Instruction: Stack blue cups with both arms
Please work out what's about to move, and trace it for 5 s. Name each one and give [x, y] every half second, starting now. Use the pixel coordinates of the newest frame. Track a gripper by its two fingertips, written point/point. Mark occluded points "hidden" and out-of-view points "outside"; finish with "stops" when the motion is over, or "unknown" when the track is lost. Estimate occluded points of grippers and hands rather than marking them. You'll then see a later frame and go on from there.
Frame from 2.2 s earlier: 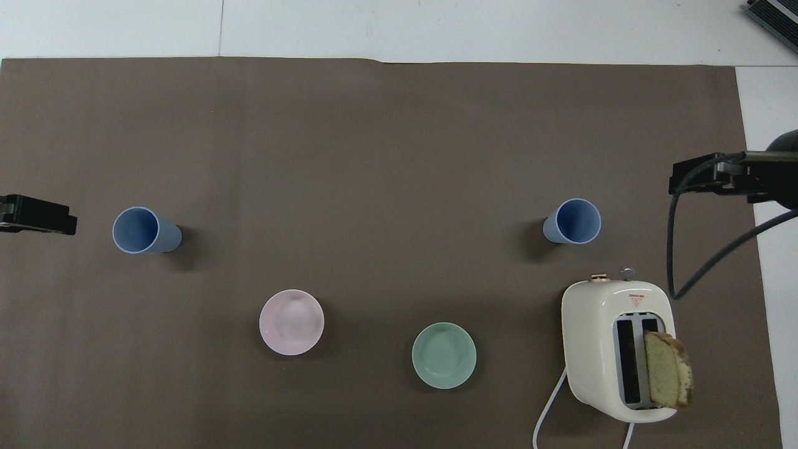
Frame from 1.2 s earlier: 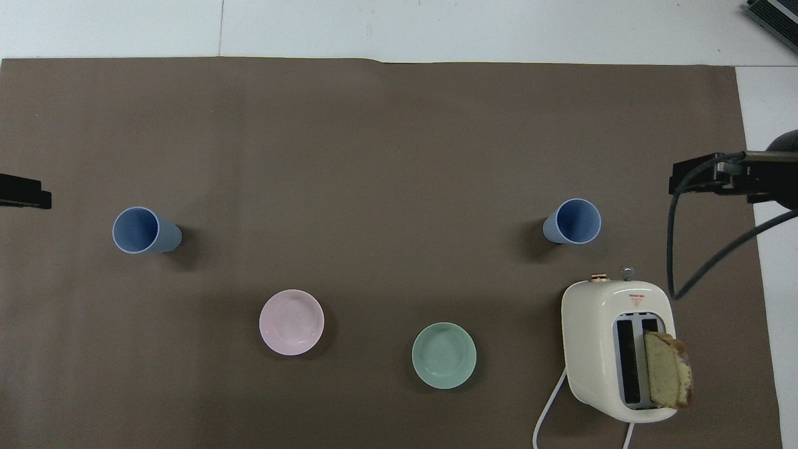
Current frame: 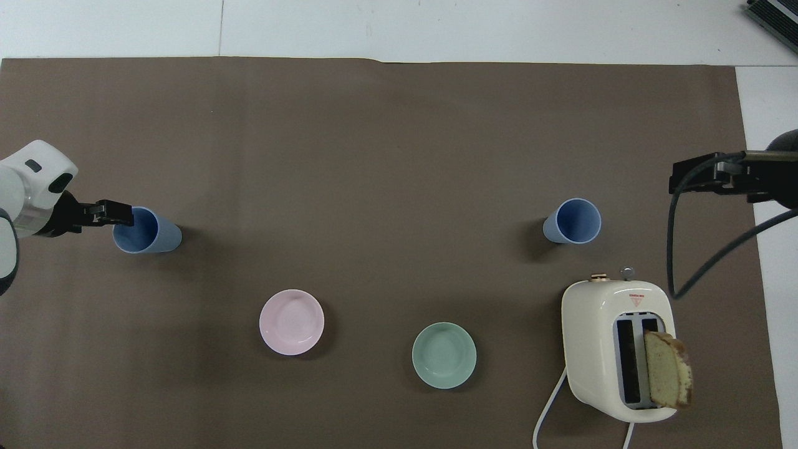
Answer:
blue cup: [146, 231] [146, 231] [144, 225] [150, 191] [251, 179] [336, 194] [365, 211] stops
robot's left gripper: [124, 220]/[74, 228] [133, 233]/[85, 238] [122, 231]/[115, 231] [107, 194]/[105, 195] [223, 185]/[221, 186] [328, 198]/[326, 199] [346, 215]/[344, 216] [345, 217]/[343, 218] [349, 216]/[338, 218] [341, 193]/[294, 205] [244, 182]/[189, 191]
robot's right gripper: [749, 193]/[675, 186] [749, 193]/[675, 186] [749, 193]/[675, 186] [749, 193]/[675, 186] [749, 193]/[675, 186] [749, 193]/[675, 186] [749, 193]/[675, 186] [749, 193]/[675, 186] [751, 193]/[677, 186] [733, 200]/[663, 191] [691, 198]/[630, 190]

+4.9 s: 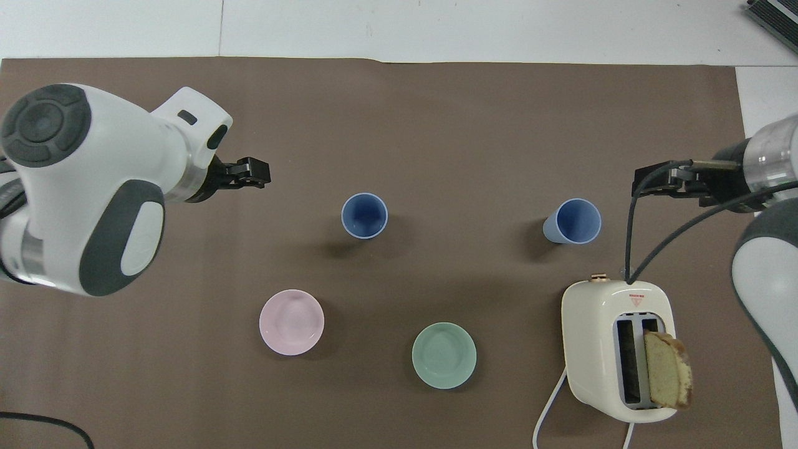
blue cup: [572, 222] [572, 222] [572, 222] [572, 222] [572, 222] [571, 221] [570, 218] [571, 213] hidden hidden [404, 192]
robot's left gripper: [258, 180]/[204, 191] [156, 198]/[97, 198] [101, 208]/[32, 205] [71, 219]/outside [71, 223]/outside [70, 232]/outside [67, 237]/outside stops
robot's right gripper: [699, 198]/[636, 190] [643, 208]/[588, 202] [594, 209]/[544, 206] [572, 216]/[525, 214] [571, 222]/[527, 221] [556, 225]/[538, 225] [552, 226]/[549, 225] [557, 207]/[554, 206] [498, 192]/[495, 192] [428, 185]/[425, 185] [372, 189]/[369, 188]

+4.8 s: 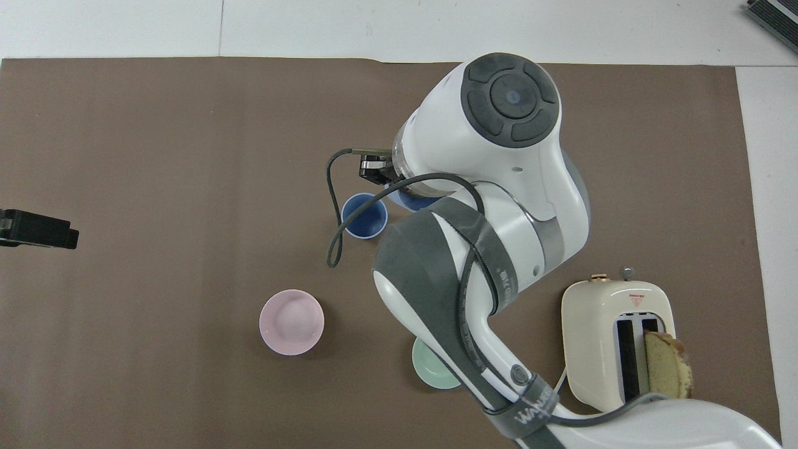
blue cup: [415, 188] [386, 198] [368, 206] [365, 208] stops
robot's right gripper: [394, 184]/[391, 184] [357, 198]/[354, 197] [354, 203]/[351, 203] [353, 207]/[350, 207] [355, 215]/[352, 214] [358, 218]/[355, 218] [362, 217]/[350, 216] [365, 217]/[347, 216] [378, 216]/[341, 214] [459, 191]/[402, 188] [589, 164]/[528, 166]

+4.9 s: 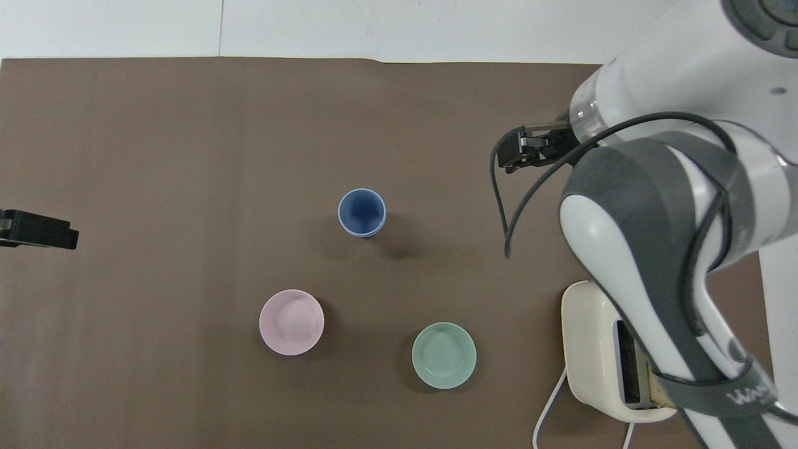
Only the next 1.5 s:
robot's right gripper: [576, 164]/[515, 166] [682, 160]/[613, 168] [722, 174]/[649, 182] [731, 184]/[659, 189]

